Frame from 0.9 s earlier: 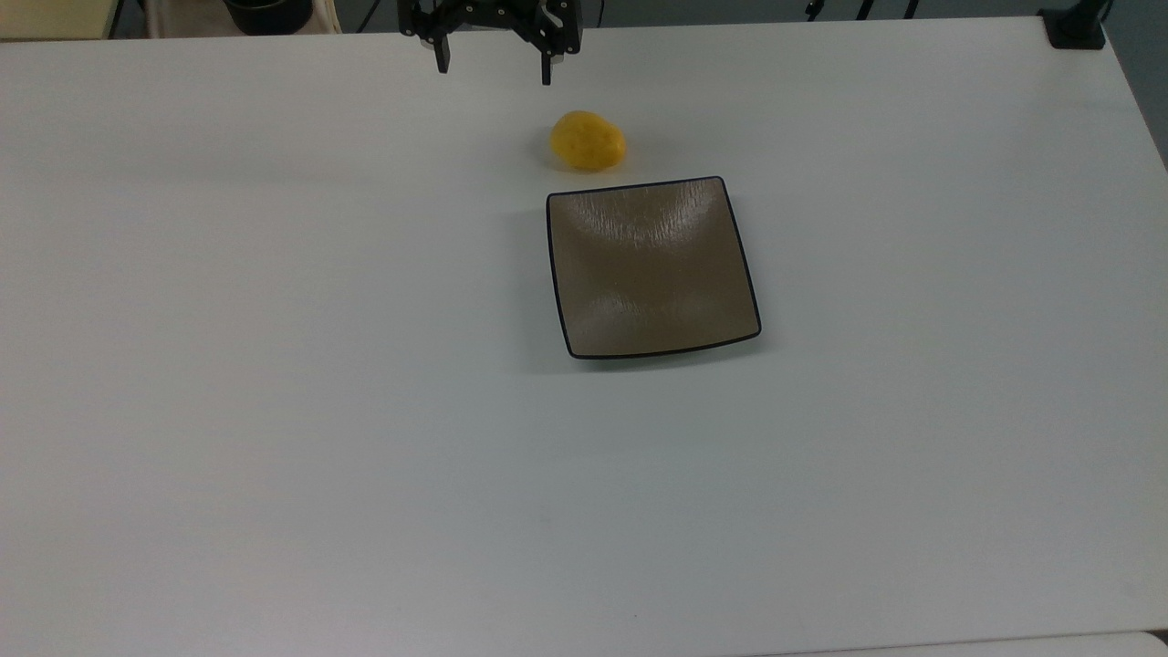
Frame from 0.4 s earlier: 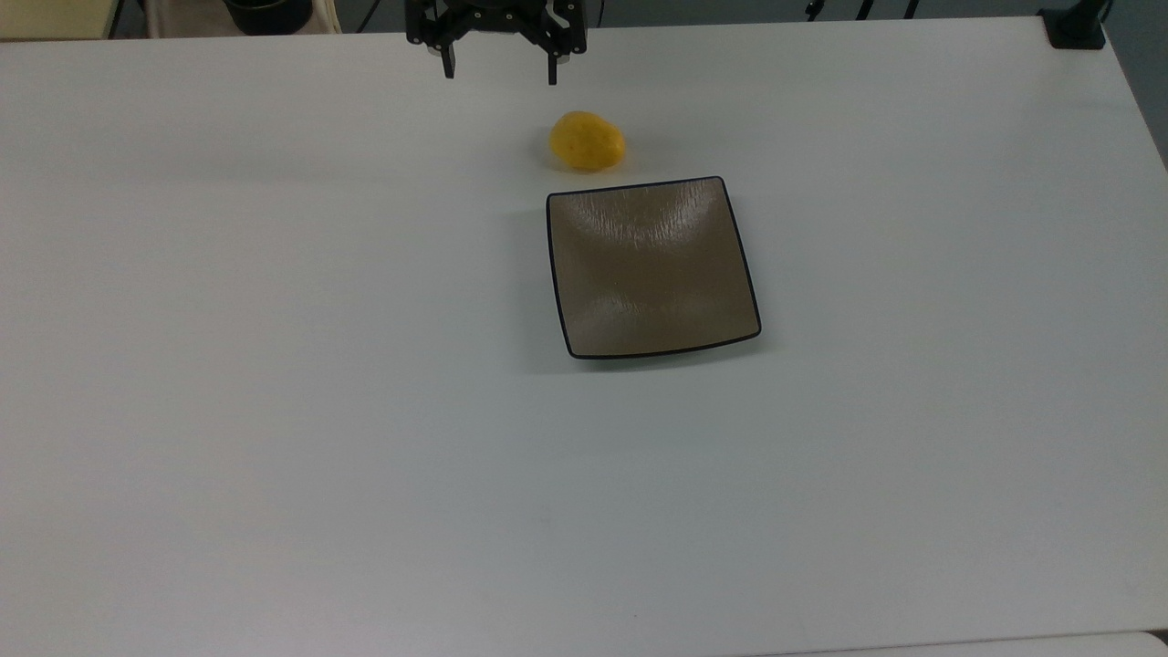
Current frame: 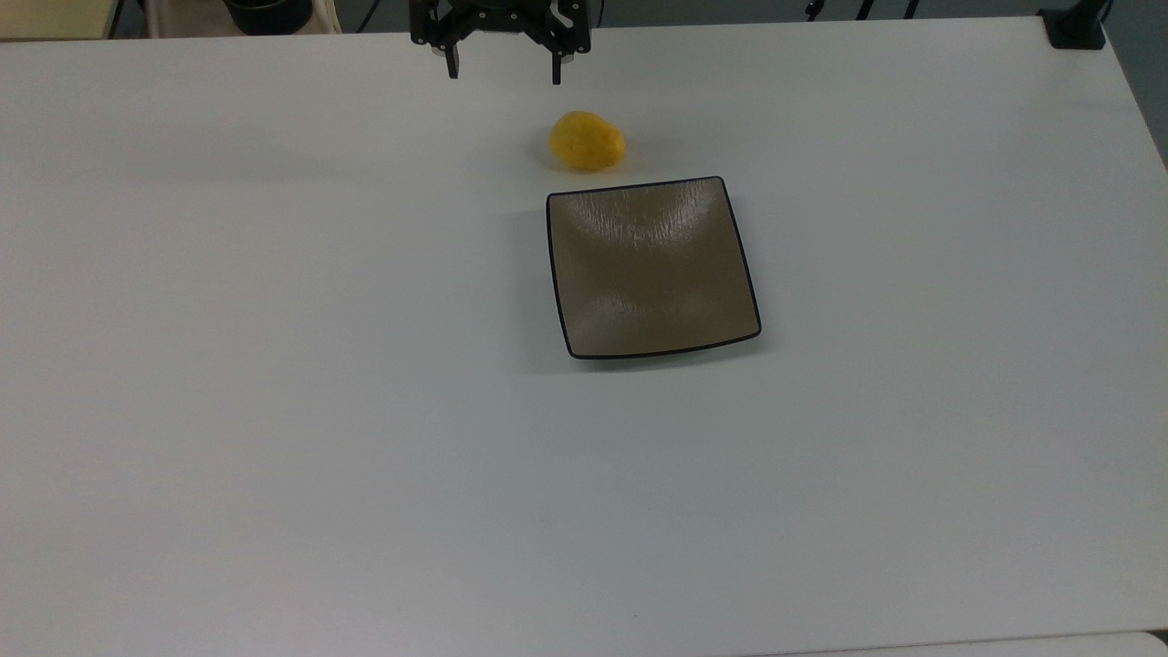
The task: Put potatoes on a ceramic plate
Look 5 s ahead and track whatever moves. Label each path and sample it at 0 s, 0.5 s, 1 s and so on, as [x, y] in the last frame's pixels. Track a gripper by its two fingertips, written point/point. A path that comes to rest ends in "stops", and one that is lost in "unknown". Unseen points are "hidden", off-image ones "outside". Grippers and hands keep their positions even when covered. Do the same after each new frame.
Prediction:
gripper: [460, 72]/[552, 76] [464, 99]/[552, 86] [498, 119]/[563, 73] [532, 119]/[582, 65] [562, 142]/[605, 89] [570, 156]/[610, 103] [556, 133]/[597, 79] [542, 143]/[580, 88] [554, 163]/[590, 108] [569, 171]/[607, 118] [576, 167]/[604, 127]

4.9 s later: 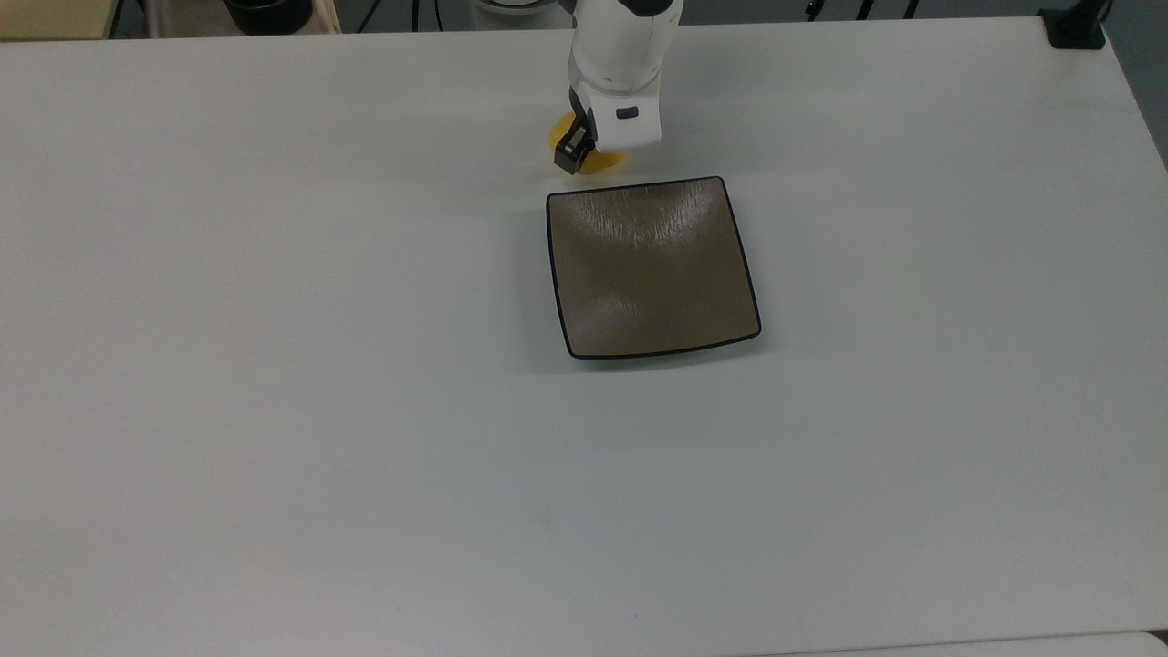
yellow potato: [588, 142] [595, 131] [616, 123] [633, 155] [638, 201] [688, 265] [657, 283] [640, 267] stops
gripper: [574, 168]/[604, 126] [578, 165]/[607, 126] [590, 136]/[631, 105] [599, 155]/[656, 137] [608, 205]/[670, 202] [598, 210]/[680, 207] [594, 192]/[676, 189] [567, 134]/[650, 135] [498, 109]/[586, 117] [425, 95]/[515, 102] [420, 94]/[511, 100]

